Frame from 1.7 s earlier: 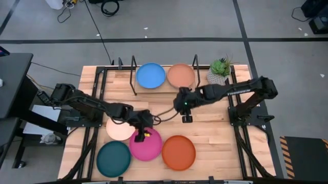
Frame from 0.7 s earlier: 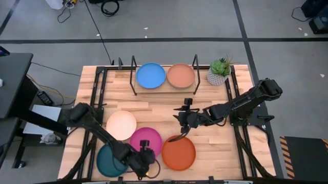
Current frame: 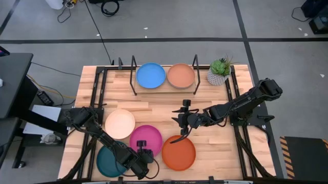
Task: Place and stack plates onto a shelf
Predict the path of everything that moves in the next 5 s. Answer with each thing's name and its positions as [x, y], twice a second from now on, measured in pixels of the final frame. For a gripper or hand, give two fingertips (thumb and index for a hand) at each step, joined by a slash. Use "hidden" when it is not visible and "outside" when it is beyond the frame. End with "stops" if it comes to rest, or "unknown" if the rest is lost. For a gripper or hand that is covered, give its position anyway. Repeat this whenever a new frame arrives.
magenta plate: [146, 142] [148, 135] [153, 121] [158, 100] [157, 83] [152, 73] stops
robot's left gripper: [149, 156]/[149, 159] [149, 155]/[149, 155] [153, 138]/[153, 138] [159, 113]/[159, 113] [159, 91]/[159, 91] [157, 83]/[158, 83] [157, 83]/[157, 83] [159, 83]/[160, 87] [153, 115]/[153, 119] [139, 129]/[141, 134] [131, 128]/[134, 131]
robot's right gripper: [172, 117]/[172, 112] [172, 117]/[173, 112] [177, 118]/[177, 113] [183, 122]/[184, 116] [186, 122]/[187, 117] [186, 124]/[188, 119] [186, 124]/[187, 119] [186, 124]/[187, 119] [186, 124]/[187, 119] [187, 124]/[187, 119] [183, 125]/[183, 120]

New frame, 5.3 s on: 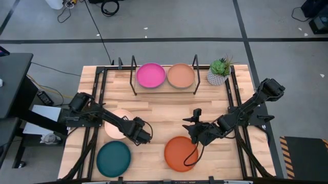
pale pink plate: [120, 124] [136, 121] [163, 107] [171, 93] [178, 81] [181, 75] stops
human hand: outside outside outside outside outside [152, 183]/[148, 177] [160, 182]/[150, 173] [161, 179]/[145, 176] outside outside outside
robot's left gripper: [130, 130]/[133, 133] [140, 135]/[140, 135] [157, 120]/[157, 120] [165, 97]/[165, 97] [169, 91]/[169, 91] [172, 85]/[172, 85] [173, 82]/[172, 84] [172, 72]/[172, 76] [170, 94]/[169, 98] [166, 129]/[164, 132] [166, 146]/[163, 148]
robot's right gripper: [183, 125]/[183, 120] [183, 125]/[183, 119] [183, 125]/[183, 120] [184, 121]/[185, 116] [188, 112]/[190, 107] [190, 108]/[193, 103] [190, 108]/[193, 103] [190, 108]/[193, 103] [191, 109]/[193, 104] [191, 112]/[193, 106] [191, 114]/[193, 109]

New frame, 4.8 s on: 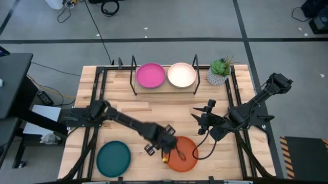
magenta plate: [151, 75] [151, 75] [151, 75] [151, 75] [150, 72] [150, 67] [150, 68] [151, 73] [152, 78] stops
dark orange plate: [181, 154] [182, 154] [181, 146] [169, 112] [164, 92] [163, 81] [154, 58] [152, 70] [152, 78] stops
robot's left gripper: [165, 141]/[162, 144] [168, 150]/[165, 152] [167, 153]/[167, 153] [162, 129]/[162, 129] [157, 102]/[157, 102] [160, 94]/[160, 94] [157, 74]/[157, 74] [156, 83]/[156, 83] [154, 91]/[154, 92] [156, 82]/[157, 86] [155, 123]/[155, 127]

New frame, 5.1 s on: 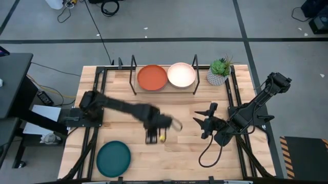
dark teal plate: [114, 159] [114, 159] [114, 159] [114, 159] [114, 159] [114, 154] [136, 129] [149, 100] [151, 89] [152, 83] [152, 77]
robot's left gripper: [154, 129]/[154, 133] [141, 151]/[144, 155] [133, 158]/[136, 160] [128, 162]/[131, 165] [124, 163]/[128, 165] [126, 164]/[126, 164] [136, 146]/[136, 146] [145, 114]/[145, 114] [150, 94]/[150, 94] [152, 89]/[152, 90] [156, 82]/[157, 87]
robot's right gripper: [193, 118]/[195, 112] [192, 111]/[193, 106] [183, 109]/[183, 104] [178, 107]/[178, 101] [177, 106]/[177, 101] [178, 107]/[178, 101] [179, 107]/[179, 102] [182, 117]/[182, 112] [186, 124]/[186, 118] [188, 128]/[189, 122] [188, 127]/[189, 122]

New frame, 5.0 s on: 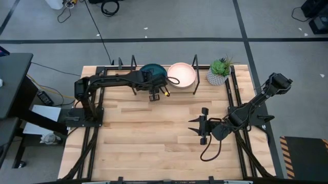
robot's left gripper: [156, 82]/[157, 87] [169, 101]/[168, 105] [155, 107]/[155, 110] [143, 106]/[143, 109] [136, 108]/[136, 111] [134, 110]/[134, 113] [133, 114]/[132, 116] stops
robot's right gripper: [188, 127]/[189, 122] [191, 125]/[191, 120] [198, 117]/[198, 114] [201, 113]/[201, 111] [203, 112]/[203, 110] [205, 105]/[206, 103] stops

